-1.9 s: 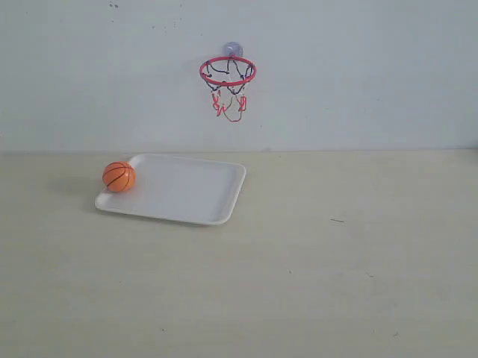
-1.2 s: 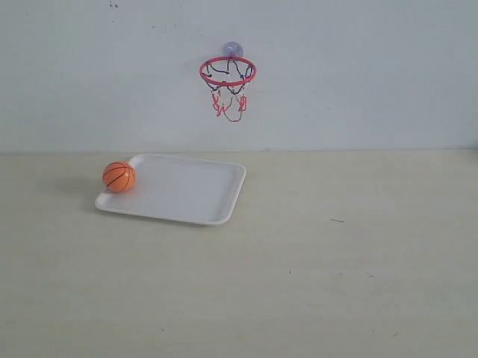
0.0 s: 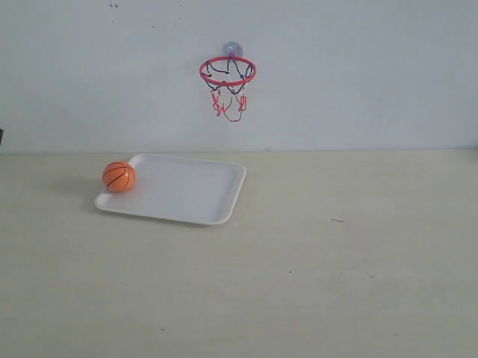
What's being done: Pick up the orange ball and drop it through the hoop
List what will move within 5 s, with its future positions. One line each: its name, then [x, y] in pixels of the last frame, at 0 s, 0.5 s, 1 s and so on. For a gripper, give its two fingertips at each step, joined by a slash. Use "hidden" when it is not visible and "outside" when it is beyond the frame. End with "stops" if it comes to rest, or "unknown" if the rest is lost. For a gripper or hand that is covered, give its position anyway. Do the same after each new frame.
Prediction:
small orange basketball: [119, 177] [119, 177] [119, 177] [119, 177] [119, 177] [119, 177] [167, 53] [197, 29] [216, 45] [223, 81] [228, 122]
robot's left gripper: outside [12, 152]/[15, 151] [20, 144]/[23, 144] [65, 154]/[104, 152] [81, 188]/[118, 191] [86, 196]/[114, 198] [132, 63]/[153, 58] [174, 51]/[193, 43] [190, 66]/[208, 55] [193, 65]/[211, 55] [192, 67]/[214, 55]

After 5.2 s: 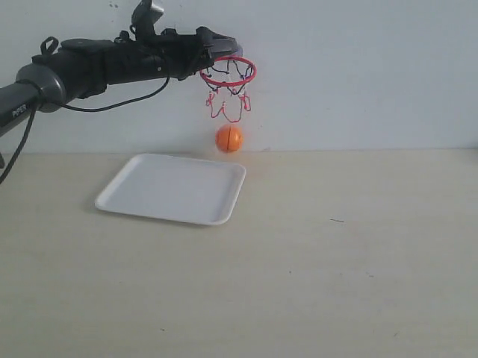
small orange basketball: [229, 139] [209, 183] [164, 177] [135, 162] [140, 154] stops
robot's left gripper: [192, 67]/[214, 55] [158, 60]/[159, 60] [109, 107]/[110, 106] [47, 224]/[49, 223] outside outside outside outside outside outside outside

